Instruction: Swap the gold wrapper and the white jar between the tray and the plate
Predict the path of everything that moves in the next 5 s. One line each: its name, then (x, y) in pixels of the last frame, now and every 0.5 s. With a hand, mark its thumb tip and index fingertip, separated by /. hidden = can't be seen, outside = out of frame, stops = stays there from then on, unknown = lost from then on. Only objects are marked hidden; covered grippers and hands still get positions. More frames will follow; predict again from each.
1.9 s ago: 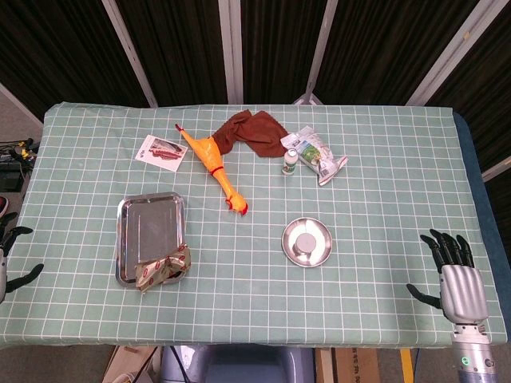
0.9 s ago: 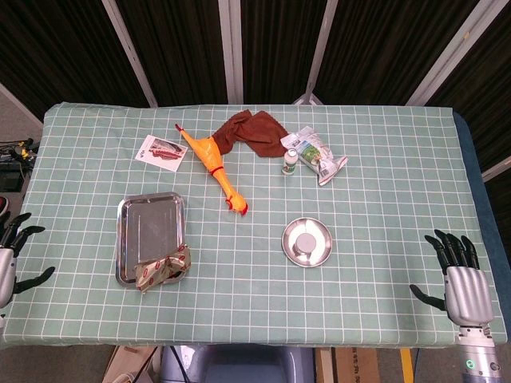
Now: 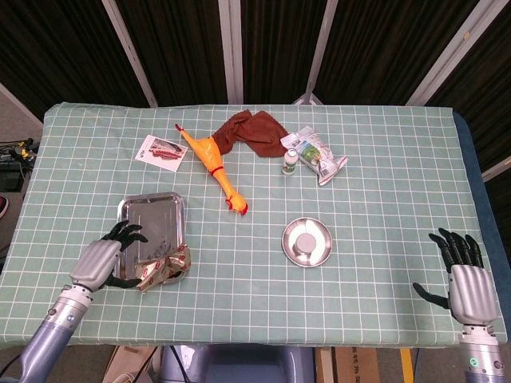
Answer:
gold wrapper: (163, 268) (164, 268) (162, 268) (165, 244) (188, 220) (222, 208) (227, 216) (227, 225) stops
orange rubber chicken: (214, 166) (214, 166) (214, 166) (214, 166) (214, 166) (214, 166) (209, 169) (200, 174) stops
left robot hand: (140, 281)/(147, 240) (161, 286)/(169, 250) (161, 273)/(167, 251) (163, 249)/(169, 231) (186, 225)/(191, 210) (219, 211)/(226, 198) (228, 216)/(238, 195) (201, 216)/(213, 184) (118, 222)/(121, 184) (39, 252)/(24, 212) (33, 255)/(18, 216)
right robot hand: (414, 285)/(430, 235) (417, 284)/(434, 235) (418, 284)/(436, 235) (416, 284)/(433, 235) (416, 283)/(434, 234) (419, 282)/(437, 233) (422, 282)/(441, 233) (420, 283)/(439, 234) (405, 288)/(418, 239) (364, 291)/(367, 240) (322, 276)/(317, 228)

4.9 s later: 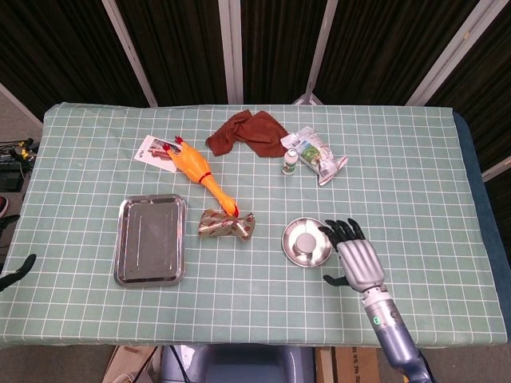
white jar: (305, 244) (305, 244) (305, 244) (305, 244) (304, 246) (294, 252) (268, 266) (242, 276) (232, 274) stops
left robot hand: (34, 255)/(19, 216) (29, 253)/(11, 215) (24, 250)/(4, 214) (21, 249)/(0, 214) (18, 248)/(0, 214) (17, 248)/(0, 214) (15, 247)/(0, 213) (11, 246)/(0, 213) stops
right robot hand: (324, 277)/(319, 228) (314, 271)/(309, 227) (305, 264)/(301, 228) (299, 257)/(298, 231) (298, 256)/(298, 233) (287, 263)/(286, 240) (263, 279)/(259, 255) (240, 288)/(235, 263) (235, 290)/(224, 257) (237, 272)/(231, 232) (233, 255)/(229, 213)

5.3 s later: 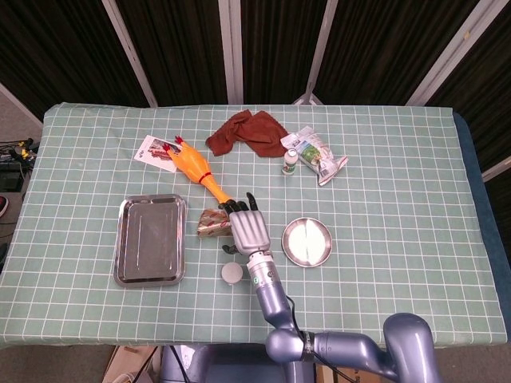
gold wrapper: (225, 224) (224, 224) (223, 228) (233, 212) (292, 219) (303, 235) (302, 241) stops
left robot hand: (6, 244)/(0, 212) outside outside outside outside (7, 247)/(0, 213) (8, 247)/(0, 213) (30, 252)/(16, 214) (91, 252)/(94, 213) (178, 267)/(201, 232) (212, 288)/(237, 257)
right robot hand: (224, 247)/(220, 207) (224, 251)/(222, 215) (226, 239)/(228, 221) (238, 223)/(241, 205) (297, 231)/(300, 212) (309, 243)/(310, 225) (303, 254)/(300, 215) (336, 256)/(341, 204) (415, 273)/(438, 220) (423, 281)/(445, 229) (420, 283)/(441, 231)

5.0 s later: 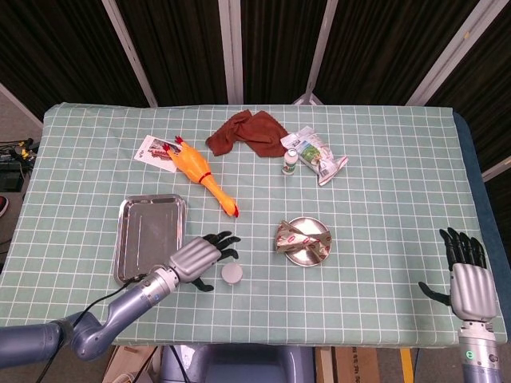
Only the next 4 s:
white jar: (232, 274) (232, 274) (231, 274) (225, 272) (199, 256) (153, 233) (138, 242) (140, 247) (140, 247)
left robot hand: (212, 288)/(237, 257) (228, 293)/(251, 266) (228, 290)/(245, 271) (225, 285)/(238, 269) (200, 268)/(211, 251) (155, 246)/(163, 226) (138, 254)/(146, 234) (122, 262)/(131, 233) (67, 274)/(66, 238)
right robot hand: (420, 283)/(441, 231) (423, 281)/(449, 228) (424, 279)/(453, 228) (425, 278)/(457, 227) (425, 278)/(457, 228) (423, 279)/(455, 228) (424, 278)/(457, 228) (424, 279)/(454, 228) (418, 285)/(436, 231)

